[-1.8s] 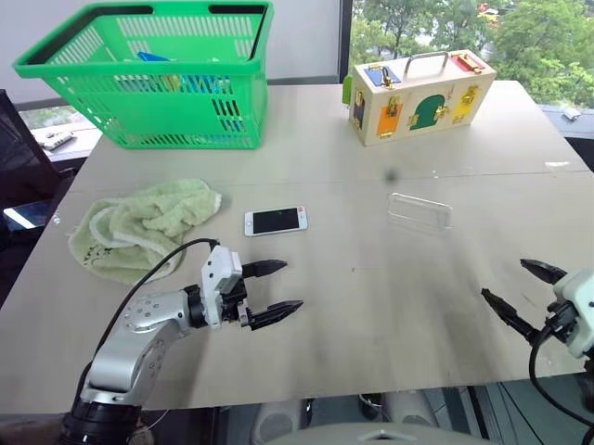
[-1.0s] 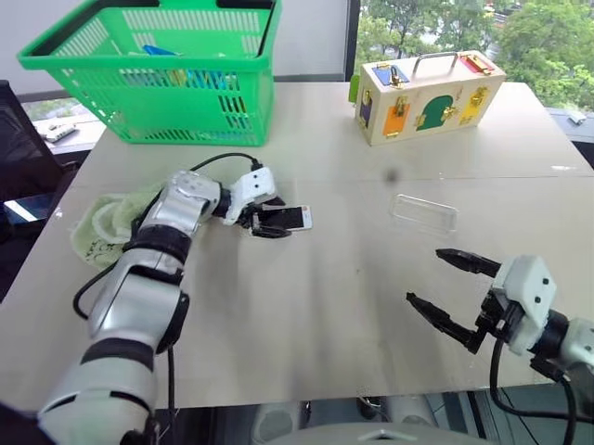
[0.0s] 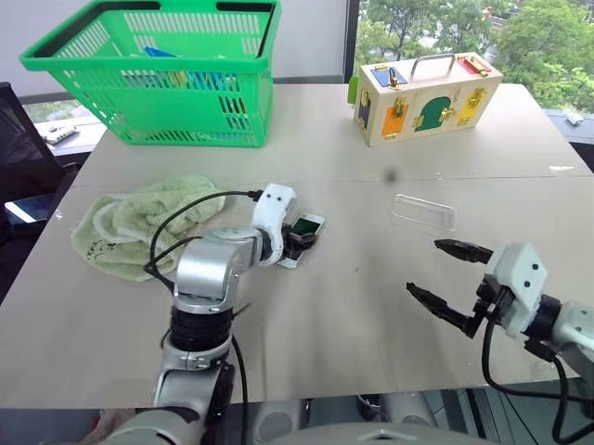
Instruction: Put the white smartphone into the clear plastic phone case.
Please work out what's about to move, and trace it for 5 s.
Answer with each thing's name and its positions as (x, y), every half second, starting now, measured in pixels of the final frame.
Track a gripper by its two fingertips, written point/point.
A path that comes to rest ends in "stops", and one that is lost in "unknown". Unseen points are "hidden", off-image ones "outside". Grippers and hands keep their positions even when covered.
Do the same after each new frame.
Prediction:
white smartphone: (301, 240) (349, 250) (394, 265) (409, 284) (402, 284) (397, 284) (397, 284) (397, 284) (397, 284) (398, 283) (400, 278)
clear plastic phone case: (423, 213) (423, 213) (423, 213) (430, 215) (423, 213) (420, 212) (411, 212) (366, 219) (304, 234) (295, 242) (296, 240)
left gripper: (299, 231)/(317, 237) (346, 235)/(365, 258) (403, 247)/(399, 283) (424, 270)/(405, 301) (395, 219)/(392, 257) (359, 195)/(368, 238) (329, 203)/(342, 245) (301, 199)/(319, 237) (276, 204)/(296, 238) (285, 226)/(298, 265) (293, 232)/(304, 272)
right gripper: (433, 242)/(407, 285) (440, 250)/(410, 290) (479, 255)/(443, 293) (483, 258)/(445, 292) (468, 239)/(434, 268) (447, 215)/(421, 237) (418, 210)/(404, 223) (363, 227)/(357, 234) (312, 237)/(307, 253) (339, 230)/(331, 258) (374, 243)/(359, 268)

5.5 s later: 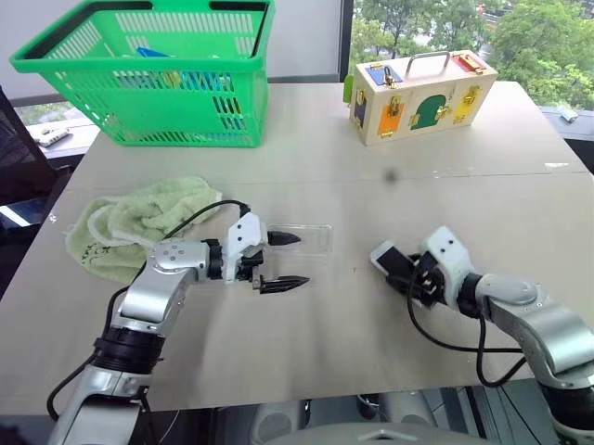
white smartphone: (402, 273) (430, 248) (435, 242) (423, 235) (420, 229) (416, 222) (414, 219) (405, 227) (400, 232) (402, 232) (407, 241)
left gripper: (302, 239)/(310, 279) (302, 238)/(311, 278) (302, 238)/(312, 278) (301, 238)/(311, 277) (297, 240)/(310, 279) (293, 242)/(308, 281) (292, 242)/(307, 282) (293, 243)/(307, 282) (293, 239)/(307, 279) (293, 229)/(306, 270) (309, 243)/(317, 269)
right gripper: (408, 257)/(386, 278) (440, 250)/(412, 265) (450, 260)/(418, 276) (414, 238)/(392, 265) (410, 214)/(400, 249) (422, 202)/(415, 234) (433, 197)/(417, 222) (419, 204)/(407, 234) (407, 211)/(398, 242) (401, 219)/(394, 244) (408, 227)/(396, 253)

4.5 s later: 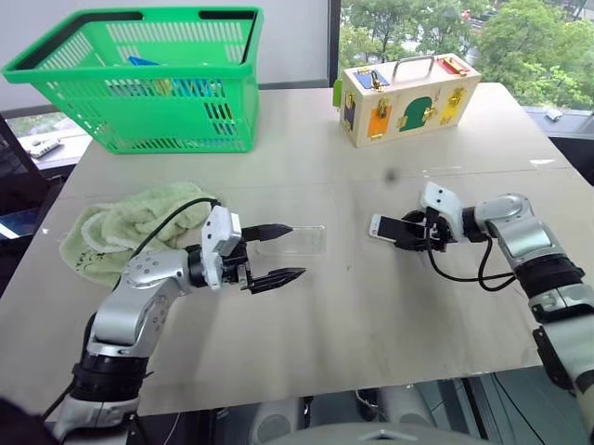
white smartphone: (402, 232) (407, 241) (411, 250) (424, 250) (422, 250) (394, 256) (378, 260) (373, 259) (372, 259) stops
clear plastic phone case: (291, 241) (304, 245) (316, 249) (342, 256) (361, 262) stops
left gripper: (293, 229)/(306, 270) (309, 243)/(317, 269) (325, 256)/(328, 267) (355, 266)/(356, 272) (358, 258)/(362, 274) (315, 245)/(325, 282) (301, 255)/(310, 297) (302, 255)/(312, 296) stops
right gripper: (401, 219)/(394, 244) (408, 227)/(396, 253) (415, 235)/(398, 262) (428, 235)/(409, 264) (424, 234)/(409, 265) (393, 239)/(387, 271) (376, 243)/(373, 275) (371, 242)/(368, 274) (369, 240)/(368, 273) (368, 242)/(365, 273) (366, 243)/(363, 273)

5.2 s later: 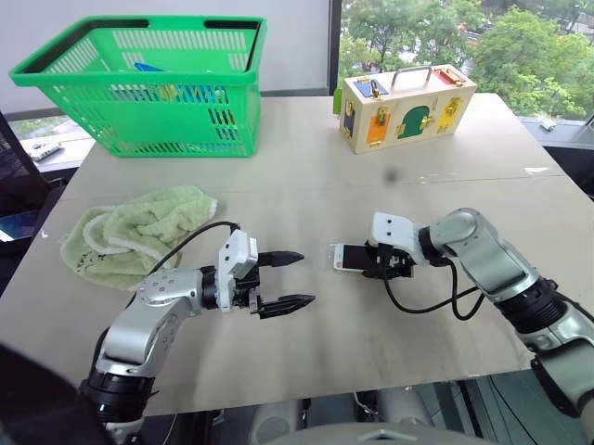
white smartphone: (368, 260) (364, 260) (364, 254) (357, 261) (357, 261) (357, 261) (360, 261) (359, 259) (352, 258) (344, 256) (343, 257)
clear plastic phone case: (363, 260) (361, 260) (362, 255) (355, 263) (355, 263) (353, 263) (357, 262) (356, 261) (350, 260) (343, 258) (342, 258)
left gripper: (304, 257)/(316, 298) (306, 258)/(317, 299) (306, 259)/(317, 299) (299, 262)/(311, 301) (293, 279)/(294, 283) (294, 280)/(295, 284) (301, 272)/(301, 275) (305, 264)/(305, 268) (306, 260)/(306, 262) stops
right gripper: (366, 244)/(362, 273) (368, 248)/(359, 273) (376, 250)/(361, 266) (352, 242)/(362, 262) (332, 250)/(332, 258) (327, 257)/(328, 262) (353, 244)/(354, 249) (410, 262)/(411, 266) (394, 254)/(395, 257) (380, 250)/(381, 254) (382, 243)/(383, 247)

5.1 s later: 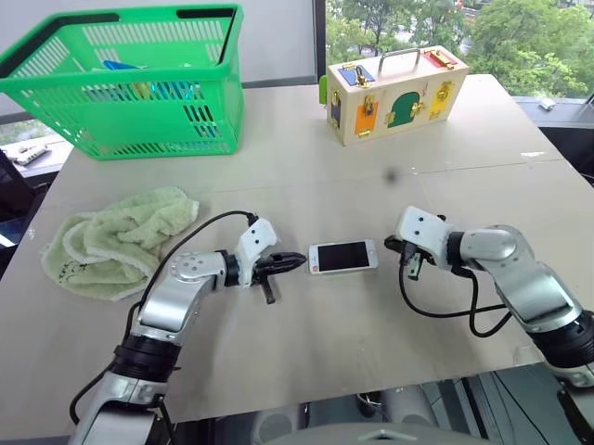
left gripper: (307, 257)/(307, 260) (313, 255)/(313, 259) (312, 255)/(312, 259) (318, 254)/(318, 258) (326, 255)/(326, 259) (328, 259)/(328, 263) (327, 260)/(327, 263) (328, 261)/(328, 264) (323, 260)/(325, 265) (296, 254)/(307, 266) (268, 248)/(290, 267)
right gripper: (384, 241)/(385, 245) (352, 248)/(353, 252) (388, 246)/(389, 249) (378, 235)/(379, 238) (376, 225)/(376, 228) (365, 242)/(366, 246) (357, 245)/(358, 249) (361, 253)/(362, 257) (373, 260)/(372, 266) (414, 262)/(401, 278) (455, 263)/(431, 290)

